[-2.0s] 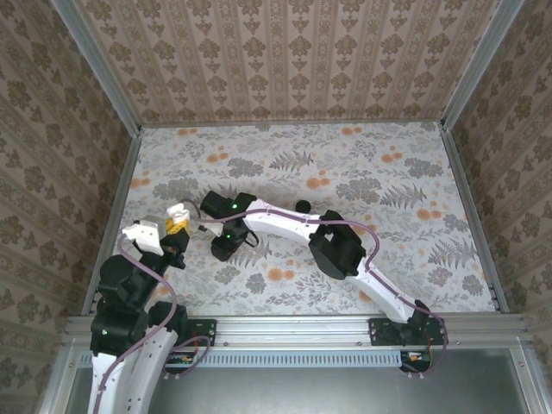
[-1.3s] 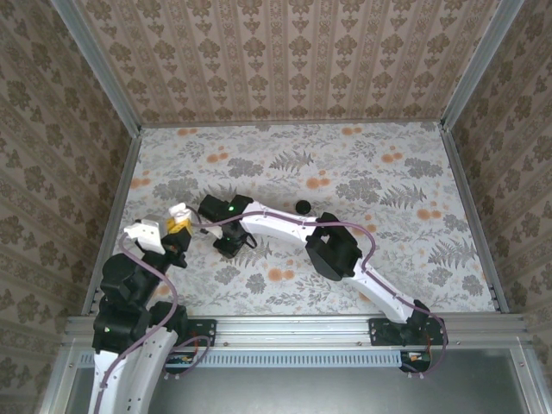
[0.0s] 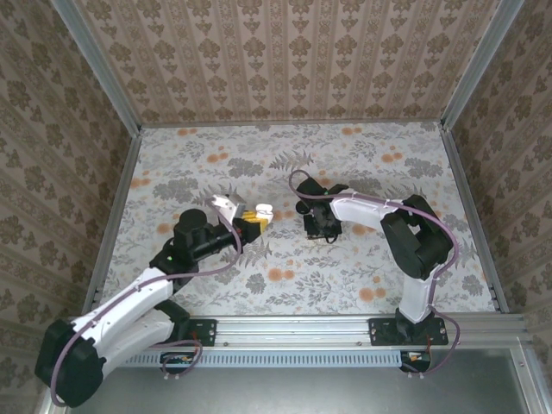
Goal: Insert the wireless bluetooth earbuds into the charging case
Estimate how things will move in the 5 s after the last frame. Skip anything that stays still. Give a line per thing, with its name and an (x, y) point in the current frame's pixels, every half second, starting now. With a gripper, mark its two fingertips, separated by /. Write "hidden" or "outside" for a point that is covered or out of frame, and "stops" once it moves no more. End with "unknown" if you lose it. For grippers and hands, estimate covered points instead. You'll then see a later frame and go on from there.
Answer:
white charging case: (264, 212) (270, 206) (273, 207) (273, 207) (274, 208) (277, 207) (287, 206) (295, 204) (302, 202) stops
white earbud: hidden (320, 237) (320, 237) (320, 237) (320, 237) (320, 237) hidden hidden (304, 194) (301, 196) (299, 196)
robot's left gripper: (261, 217)/(264, 220) (267, 211)/(270, 213) (270, 212)/(273, 215) (271, 211)/(273, 214) (271, 212)/(274, 215) (275, 212)/(277, 214) (285, 211)/(287, 214) (297, 208)/(299, 211) stops
robot's right gripper: (315, 235)/(322, 235) (314, 225)/(328, 226) (313, 232)/(325, 233) (311, 236)/(322, 237) (313, 237)/(321, 237) (317, 235)/(320, 235) (323, 212)/(326, 212) (330, 192)/(332, 192) (306, 196)/(307, 196) stops

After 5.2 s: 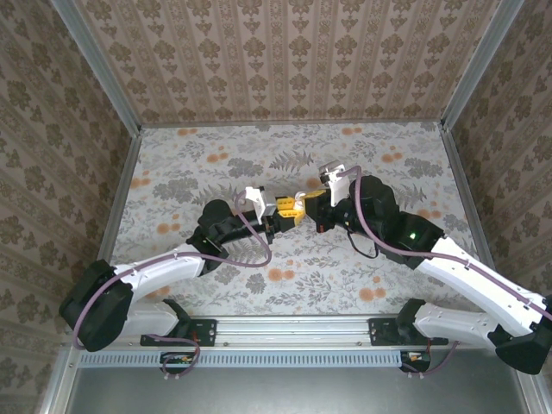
white charging case: (301, 202) (301, 199) (300, 197) (276, 192) (237, 193) (222, 200) (222, 203) (222, 203) (223, 203) (223, 203) (233, 205)
white earbud: (298, 196) (298, 196) (298, 197) (273, 193) (234, 195) (219, 202) (218, 204) (219, 204) (219, 204) (219, 204) (229, 206)
robot's left gripper: (301, 207)/(302, 211) (301, 205)/(303, 209) (300, 203)/(302, 207) (277, 193)/(279, 197) (229, 197)/(232, 199) (220, 207)/(223, 209) stops
robot's right gripper: (304, 198)/(305, 198) (303, 201)/(304, 200) (301, 202)/(311, 197) (299, 187)/(311, 183) (274, 182)/(286, 181) (250, 193)/(260, 192) (236, 199)/(246, 196) (238, 201)/(248, 198) (241, 201)/(247, 199) (252, 209)/(256, 207) (287, 235)/(291, 234)

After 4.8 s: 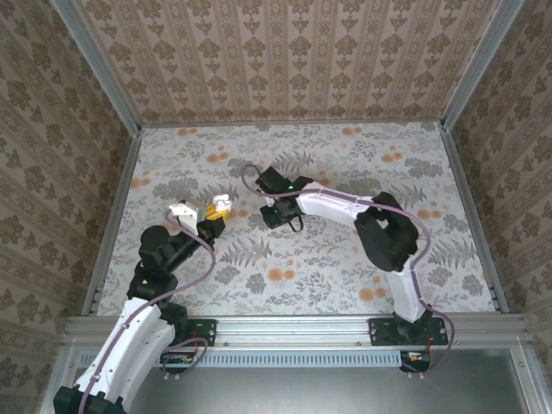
white charging case: (223, 203) (248, 208) (257, 207) (256, 205) (257, 205) (259, 207) (262, 205) stops
white earbud: (219, 204) (245, 208) (254, 206) (253, 204) (254, 205) (256, 206) stops
robot's left gripper: (221, 208)/(224, 210) (246, 213)/(249, 215) (255, 211)/(257, 214) (254, 209)/(256, 212) (255, 211)/(258, 213) (256, 211)/(259, 214) stops
robot's right gripper: (270, 221)/(274, 219) (303, 255)/(307, 253) (304, 249)/(312, 246) (301, 267)/(304, 266) (308, 262)/(311, 261) (313, 253)/(315, 252) (304, 247)/(315, 246) (301, 252)/(313, 250) (302, 255)/(311, 253) (307, 254)/(312, 253) (308, 228)/(312, 227)

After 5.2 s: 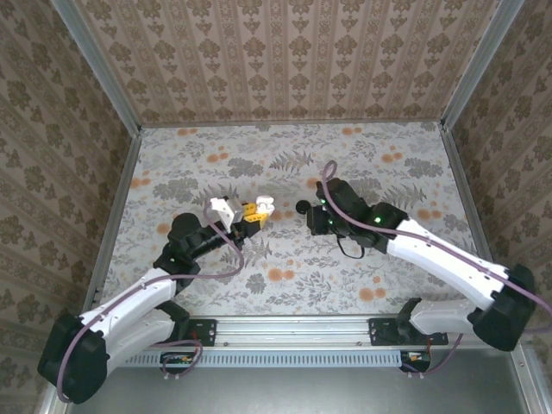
white charging case: (265, 204) (280, 203) (285, 201) stops
white earbud: (261, 204) (277, 203) (282, 202) stops
robot's left gripper: (262, 210)/(265, 213) (278, 207)/(280, 211) (283, 207)/(284, 211) stops
robot's right gripper: (311, 217)/(314, 217) (307, 199)/(310, 199) (301, 189)/(303, 189) (297, 188)/(298, 188) (292, 189)/(294, 189) (290, 190)/(292, 190) (289, 192)/(291, 192) (290, 194)/(292, 194) (288, 196)/(292, 196) (290, 195)/(301, 195) (311, 178)/(321, 180)

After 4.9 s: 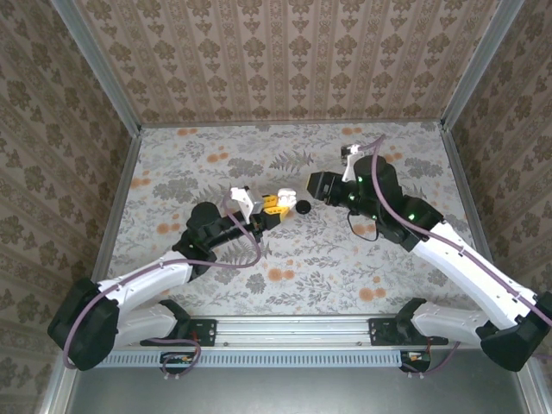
white charging case: (286, 198) (293, 201) (295, 203) (293, 205) (289, 205) (283, 210) (261, 214) (250, 209) stops
robot's left gripper: (284, 203)/(286, 207) (290, 205)/(292, 210) (292, 206)/(294, 210) (291, 205)/(292, 208) (289, 208)/(290, 211) (281, 212)/(283, 214) (259, 218)/(262, 219) (242, 209)/(251, 209) (211, 188)/(231, 190) (172, 183)/(202, 185) (168, 196)/(198, 197)
robot's right gripper: (309, 180)/(320, 182) (298, 181)/(303, 183) (292, 187)/(295, 189) (293, 193)/(296, 194) (293, 199)/(301, 198) (339, 197)/(362, 196) (356, 217)/(389, 218) (369, 220)/(403, 223) (381, 205)/(415, 210) (395, 193)/(428, 202) (387, 189)/(418, 196)

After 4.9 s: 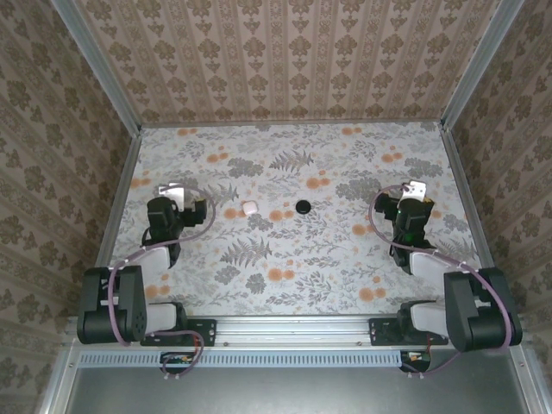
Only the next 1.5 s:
robot's right gripper: (387, 191)/(419, 197) (378, 193)/(408, 197) (376, 190)/(406, 193) (375, 189)/(405, 192)

